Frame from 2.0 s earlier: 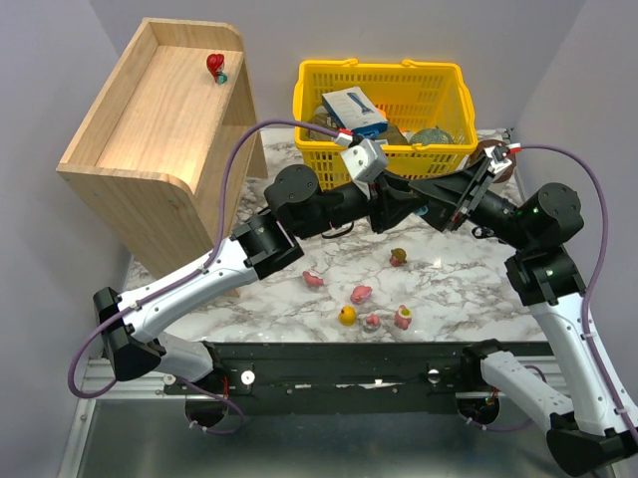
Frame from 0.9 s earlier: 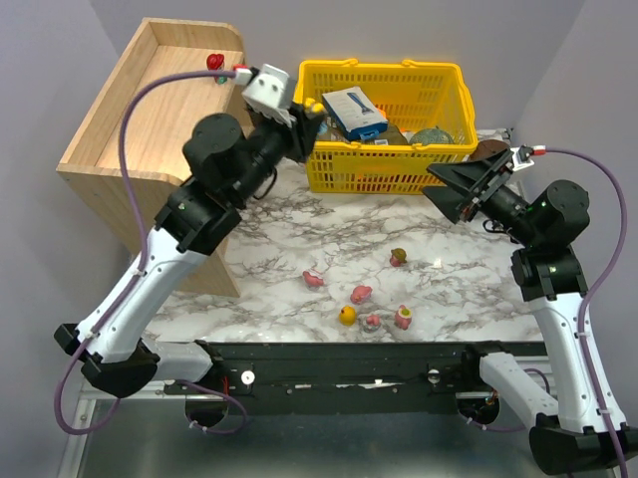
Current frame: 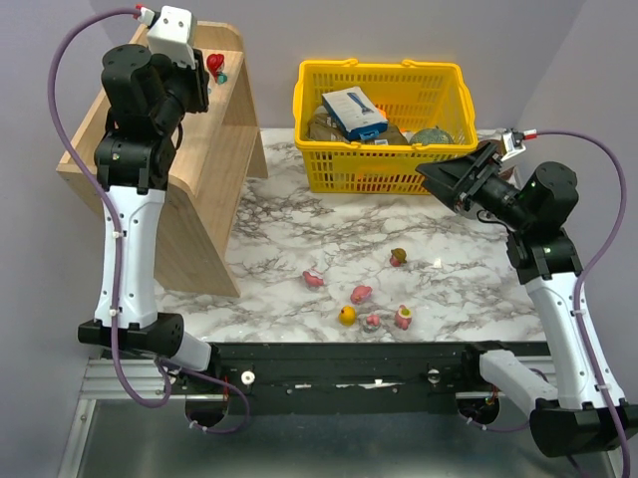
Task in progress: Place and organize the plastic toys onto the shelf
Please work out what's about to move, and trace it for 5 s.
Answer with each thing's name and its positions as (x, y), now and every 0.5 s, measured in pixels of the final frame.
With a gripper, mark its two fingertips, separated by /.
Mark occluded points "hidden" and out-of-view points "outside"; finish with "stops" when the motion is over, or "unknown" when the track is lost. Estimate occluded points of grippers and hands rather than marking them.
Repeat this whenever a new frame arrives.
robot's left gripper: (191, 70)/(206, 74) (201, 81)/(215, 85) (195, 74)/(210, 78) (199, 79)/(213, 83) (200, 81)/(214, 85) (202, 79)/(215, 83) (203, 75)/(217, 79) (204, 77)/(218, 81) (203, 81)/(217, 85) stops

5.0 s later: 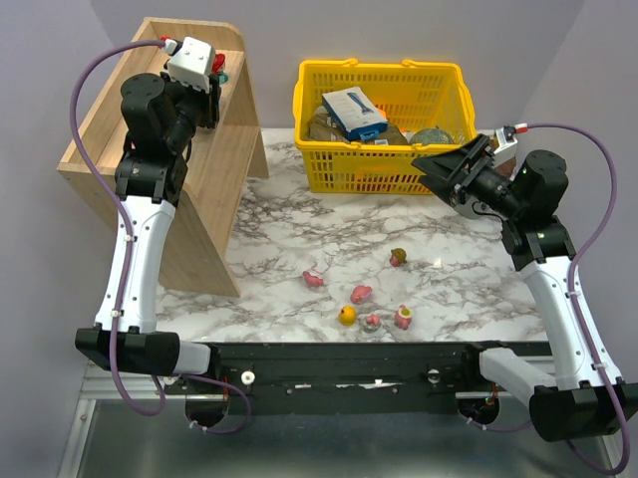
robot's left gripper: (200, 82)/(219, 89) (198, 82)/(220, 89) (199, 83)/(224, 92) (190, 69)/(222, 81) (193, 64)/(225, 77) (215, 95)/(242, 107) (282, 144)/(298, 160) (283, 182)/(301, 195) (270, 202)/(288, 215) (265, 201)/(281, 213) (253, 185)/(269, 197)
robot's right gripper: (416, 160)/(421, 177) (416, 160)/(421, 177) (416, 160)/(421, 177) (416, 162)/(421, 179) (417, 169)/(422, 185) (415, 184)/(427, 199) (418, 193)/(432, 207) (417, 196)/(433, 210) stops

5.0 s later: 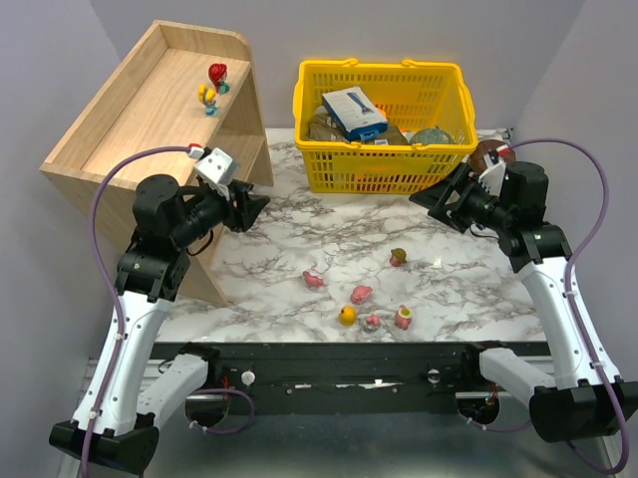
robot's left gripper: (253, 185)/(269, 196) (260, 180)/(276, 193) (298, 200)/(314, 219) (349, 234)/(365, 255) (386, 230)/(402, 250) (399, 229)/(414, 248) (394, 227)/(407, 243) (398, 231)/(410, 245) (392, 236)/(404, 248) (392, 242)/(401, 251) (389, 242)/(397, 249)
robot's right gripper: (413, 196)/(429, 211) (413, 196)/(429, 211) (405, 212)/(424, 225) (405, 237)/(428, 250) (408, 263)/(424, 272) (406, 271)/(412, 276) (404, 259)/(410, 263) (410, 250)/(416, 254) (421, 248)/(433, 257) stops

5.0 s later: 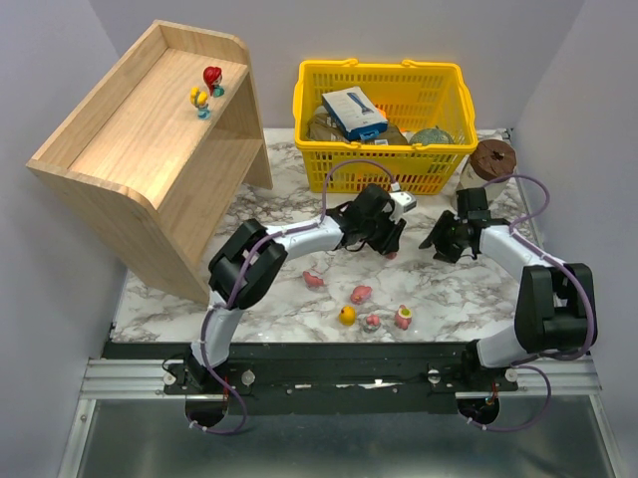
brown-haired figurine in pink dress: (391, 249) hidden hidden hidden (199, 125) (178, 127) (181, 127) (182, 124) (184, 122) stops
robot's left gripper: (389, 242)/(397, 249) (361, 170)/(373, 178) (274, 111)/(292, 117) (198, 122)/(217, 124) (187, 119)/(204, 120) (166, 122)/(182, 122) (168, 123)/(184, 122) (170, 117)/(185, 116) (166, 117)/(190, 115) (168, 125)/(189, 122) (167, 121)/(182, 120)

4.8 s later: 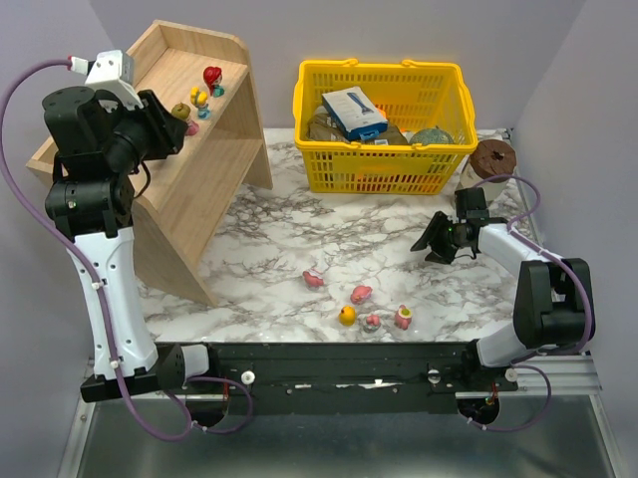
robot's left gripper: (168, 124)/(184, 122) (164, 121)/(185, 119) (167, 129)/(192, 129) (169, 130)/(186, 130) (165, 131)/(181, 131) (160, 133)/(184, 134) (183, 144)/(219, 163) (210, 143)/(239, 170) (266, 150)/(287, 173) (331, 201)/(355, 220) (337, 263)/(359, 281)

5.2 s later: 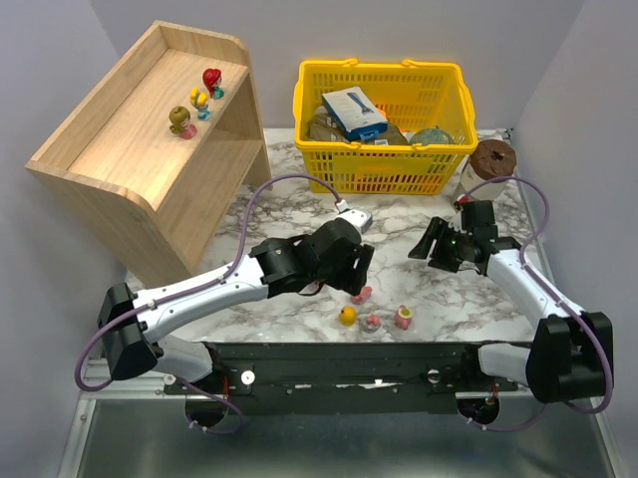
round yellow-orange toy: (347, 316) (347, 316) (347, 316) hidden hidden hidden (366, 256) stops
robot's left gripper: (339, 270)/(364, 282) (333, 308)/(354, 312) (341, 307)/(362, 313) (344, 314)/(357, 319) (339, 311)/(351, 316) (354, 249)/(365, 251) (364, 254)/(375, 257) (360, 256)/(370, 259) (355, 253)/(373, 258) (348, 242)/(369, 248) (334, 238)/(355, 241)
robot's right gripper: (410, 254)/(428, 263) (407, 254)/(426, 260) (408, 258)/(427, 264) (409, 259)/(428, 265) (409, 259)/(428, 265) (407, 247)/(426, 255) (395, 250)/(410, 256) (383, 247)/(398, 252) (380, 248)/(395, 253) (371, 252)/(382, 254) (372, 260)/(374, 261)

